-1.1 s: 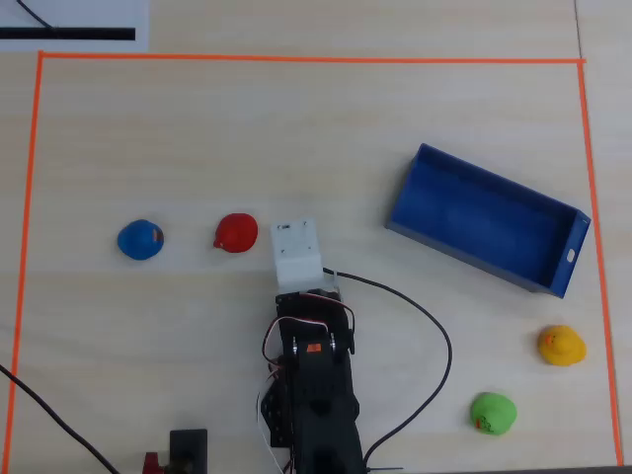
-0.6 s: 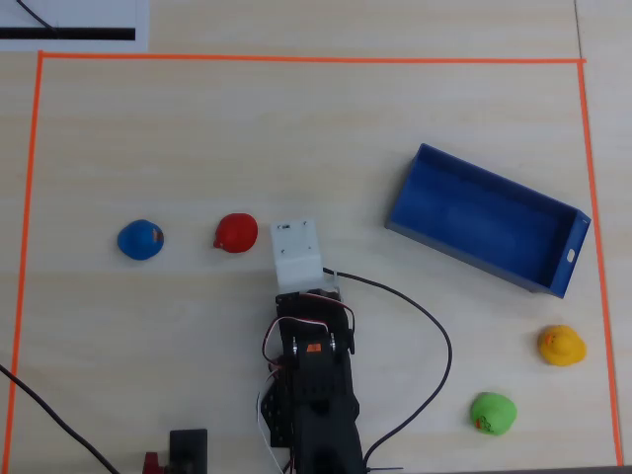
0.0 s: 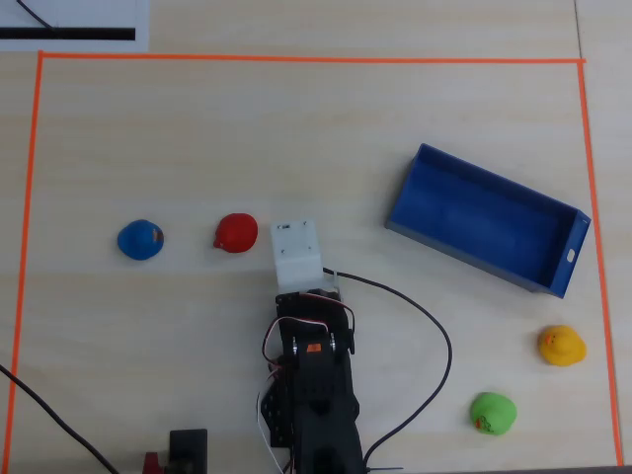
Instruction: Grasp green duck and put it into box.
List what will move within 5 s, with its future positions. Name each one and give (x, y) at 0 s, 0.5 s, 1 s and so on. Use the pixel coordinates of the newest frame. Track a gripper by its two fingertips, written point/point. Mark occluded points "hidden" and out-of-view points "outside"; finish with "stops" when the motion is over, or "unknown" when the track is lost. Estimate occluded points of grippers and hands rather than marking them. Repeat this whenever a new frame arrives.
gripper: (307, 295)/(304, 295) (307, 295)/(304, 295) (307, 295)/(304, 295) (306, 295)/(300, 295) (335, 227)/(329, 226) (553, 220)/(542, 195) (560, 442)/(565, 399) outside/(520, 427) (501, 466)/(495, 413) (488, 448)/(479, 397) (490, 439)/(480, 391)

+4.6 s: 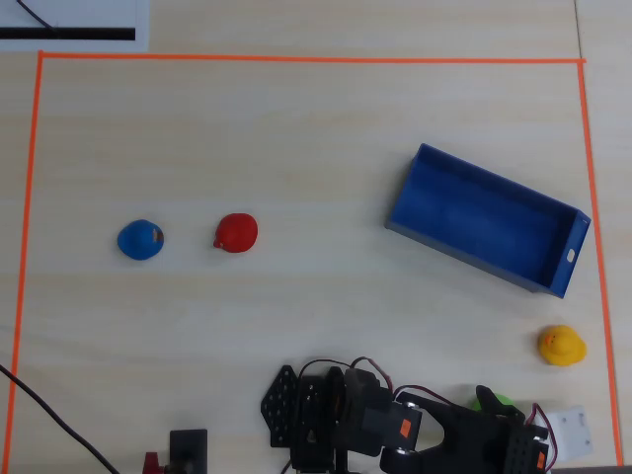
green duck: (493, 414) hidden hidden hidden (543, 270) (517, 214) hidden (498, 245) stops
gripper: (487, 446)/(478, 396) (490, 439)/(481, 398) (491, 433)/(489, 427) (520, 406)/(518, 401) (543, 233)/(541, 228) (498, 237)/(495, 234) (510, 251)/(493, 223) (457, 147)/(455, 145) (321, 240)/(321, 240) (307, 288)/(307, 288) (306, 295)/(306, 295)

